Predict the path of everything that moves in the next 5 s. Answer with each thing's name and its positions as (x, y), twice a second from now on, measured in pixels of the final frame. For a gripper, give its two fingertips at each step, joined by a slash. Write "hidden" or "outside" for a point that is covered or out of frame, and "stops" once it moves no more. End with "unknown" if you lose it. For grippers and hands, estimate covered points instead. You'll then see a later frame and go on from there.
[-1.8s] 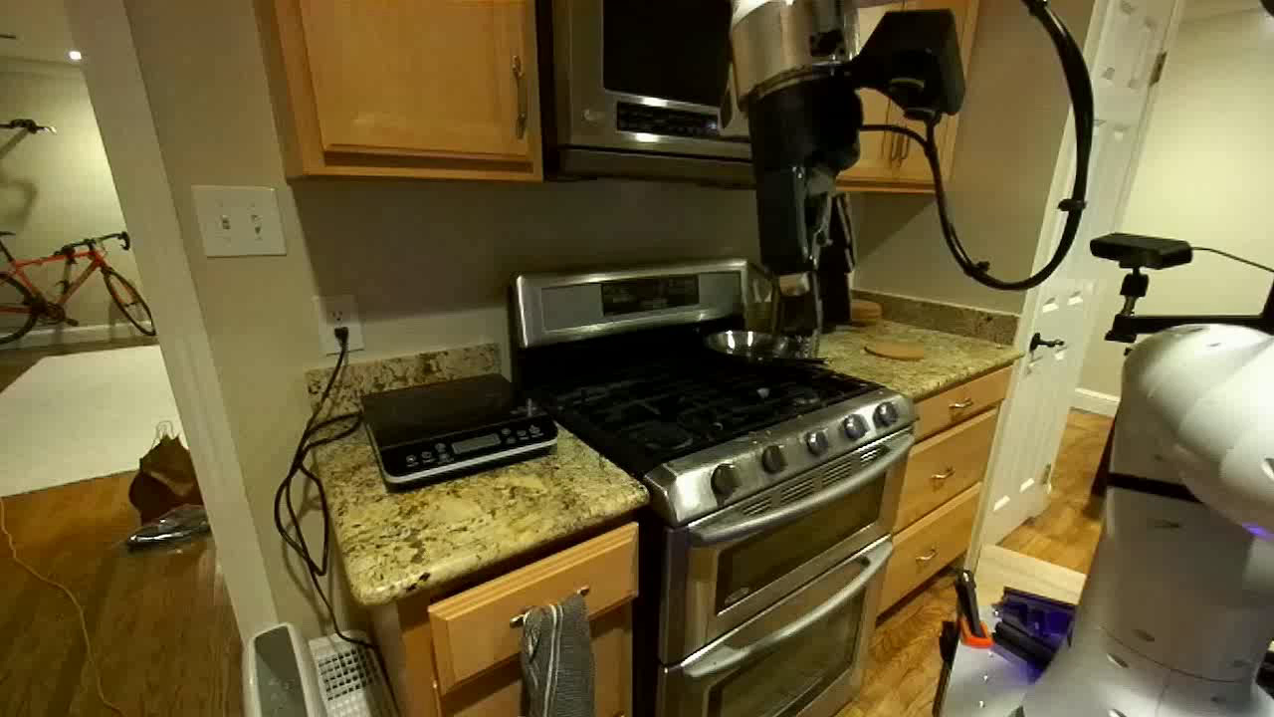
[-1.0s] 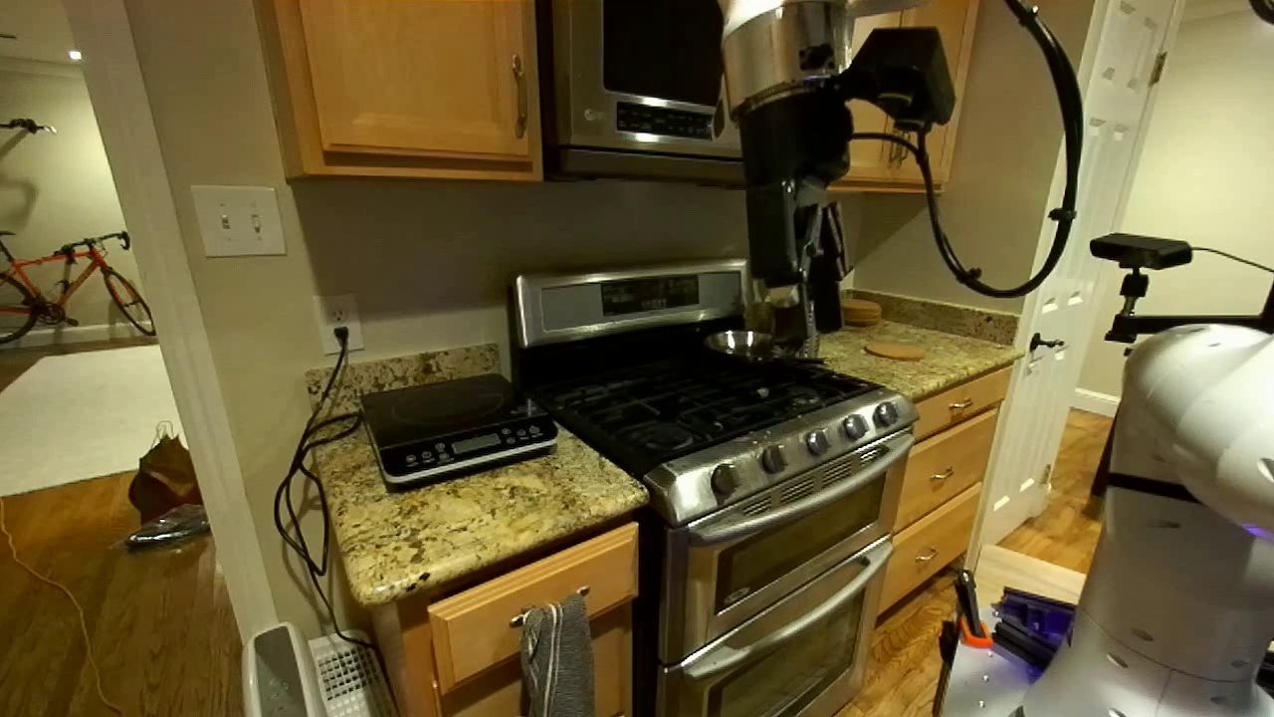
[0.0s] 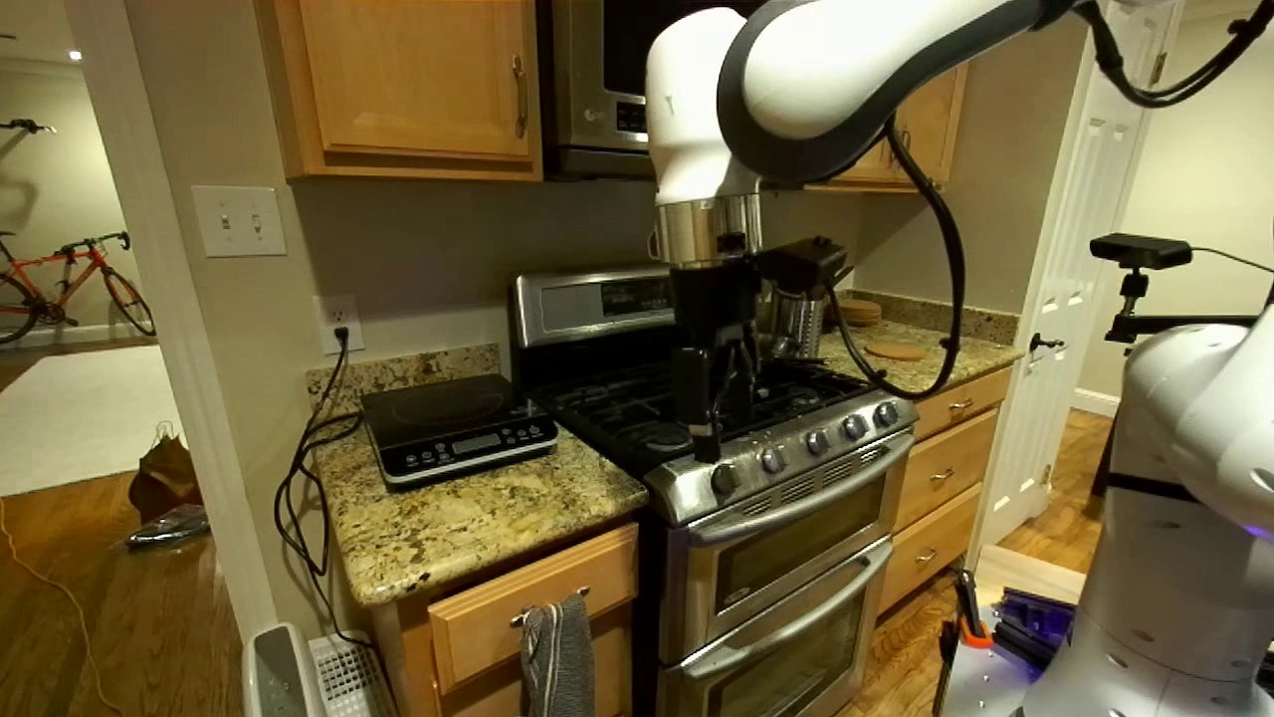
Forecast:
gripper: (739, 418)/(708, 452) (734, 420)/(702, 454) (684, 475)/(653, 514) (652, 520)/(630, 567) (649, 518)/(626, 565) (650, 526)/(633, 576) (620, 552)/(604, 602) (597, 559)/(579, 610) (594, 580)/(580, 635) (572, 615)/(566, 675) (554, 603)/(555, 663)

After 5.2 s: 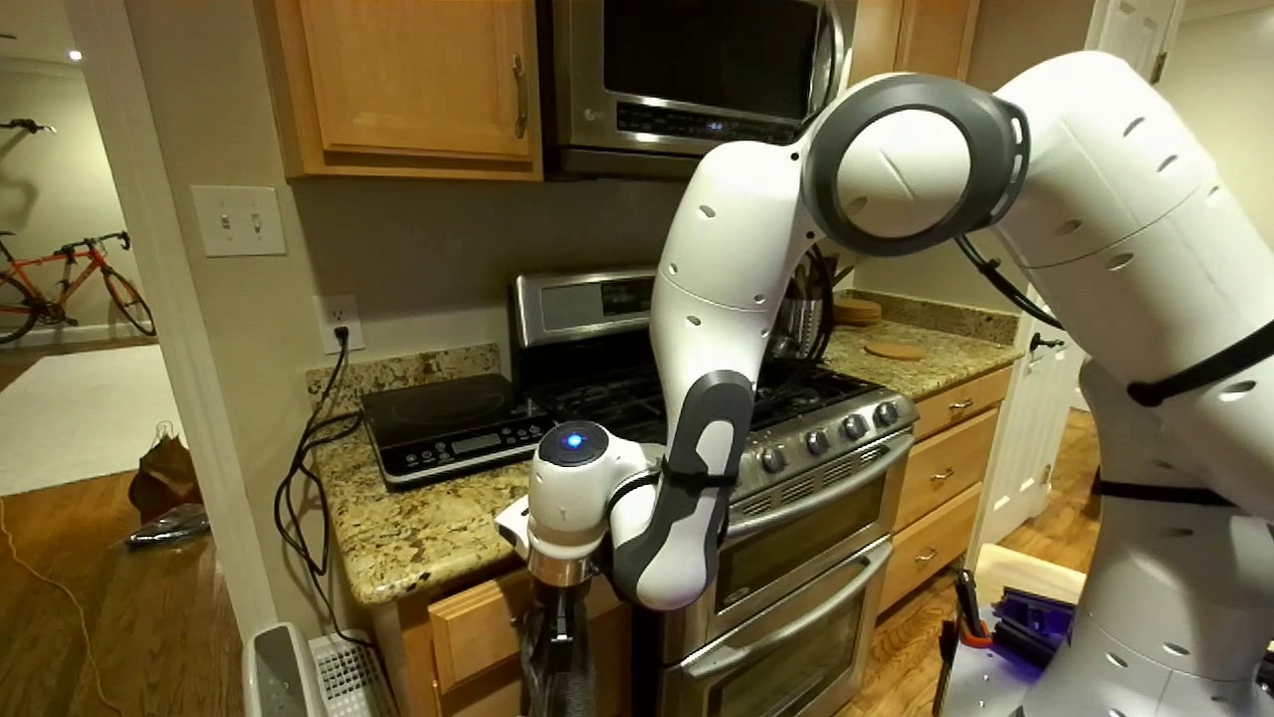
wooden drawer with knife block: (532, 601) (532, 601) (532, 601) (532, 602) (534, 605) (540, 614) (545, 621) (547, 623) (553, 634) (565, 650) (569, 657)
grey dish towel: (557, 671) (557, 671) (557, 671) (558, 671) (561, 675) (572, 688) (581, 699) (583, 701) (591, 711) hidden hidden
gripper: (553, 603)/(556, 663) (550, 598)/(558, 658) (550, 605)/(556, 646) (550, 605)/(552, 622) (554, 611)/(556, 628) (572, 636)/(575, 652) (575, 641)/(579, 657) (575, 639)/(578, 654) (587, 656)/(590, 673) (618, 700)/outside outside

